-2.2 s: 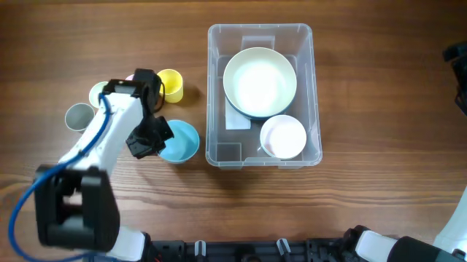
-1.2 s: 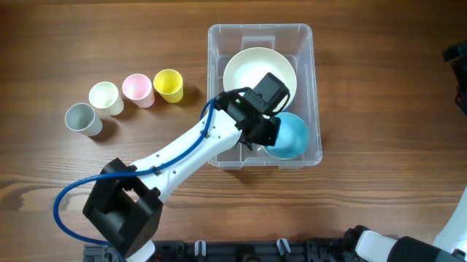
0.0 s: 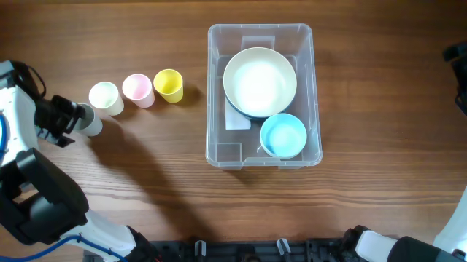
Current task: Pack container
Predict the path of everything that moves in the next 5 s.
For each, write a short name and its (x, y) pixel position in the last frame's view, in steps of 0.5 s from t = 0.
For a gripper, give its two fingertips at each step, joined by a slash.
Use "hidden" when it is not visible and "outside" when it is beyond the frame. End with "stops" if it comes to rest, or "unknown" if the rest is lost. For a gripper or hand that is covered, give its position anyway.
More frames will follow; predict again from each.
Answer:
grey cup: (85, 120) (88, 132) (164, 114) (261, 125) (238, 125) (239, 132) stops
pale green cup: (107, 98) (107, 98) (107, 98) (107, 98) (107, 98) (107, 98) (107, 98) (107, 98) (88, 109) (155, 101) (240, 124)
robot's left gripper: (75, 140)/(86, 121) (79, 146)/(79, 146) (171, 96)/(171, 96) (242, 121)/(242, 121) (228, 136)/(228, 136) (208, 110)/(231, 109) (81, 104)/(99, 88) (90, 109)/(100, 100) (87, 124)/(87, 123) (172, 99)/(172, 99) (222, 121)/(222, 121)

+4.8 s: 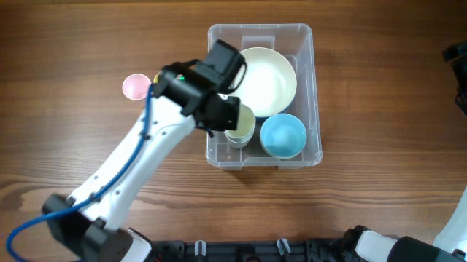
pink cup: (139, 90) (139, 90) (139, 90) (139, 90) (154, 99) (221, 103) (241, 124) stops
yellow cup: (169, 86) (169, 86) (169, 86) (169, 86) (169, 86) hidden (169, 86) (169, 86) (170, 86) (183, 91) (213, 104)
robot's left gripper: (222, 120)/(222, 120) (209, 123)/(223, 125) (91, 95)/(111, 81) (117, 103)/(133, 93) (122, 103)/(122, 103) (225, 108)/(225, 108) (220, 122)/(229, 124) (137, 78)/(165, 68) (155, 89)/(161, 86) (159, 90)/(159, 90) (175, 77)/(175, 77)

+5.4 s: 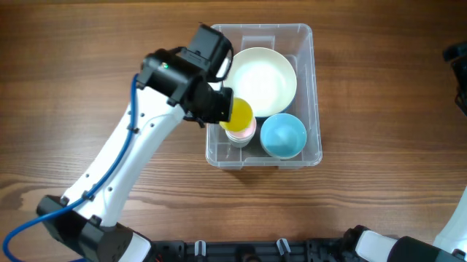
robot's left gripper: (219, 115)/(219, 115) (190, 107)/(224, 110) (39, 138)/(92, 117) (38, 171)/(92, 147) (38, 170)/(92, 146) (52, 180)/(98, 155) (104, 163)/(137, 146) (108, 172)/(141, 157) (110, 179)/(143, 163) stops
robot's right gripper: (453, 47)/outside (453, 47)/outside (453, 47)/outside (453, 47)/outside (453, 47)/outside (453, 47)/outside (453, 47)/outside (453, 47)/outside (453, 47)/outside (414, 49)/(441, 82) (345, 128)/(382, 132)

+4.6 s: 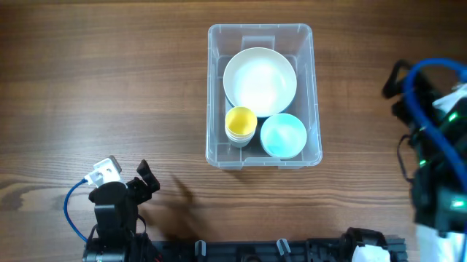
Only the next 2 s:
robot's right gripper: (398, 64)/(428, 90) (340, 134)/(377, 135) (325, 147)/(356, 148) stops

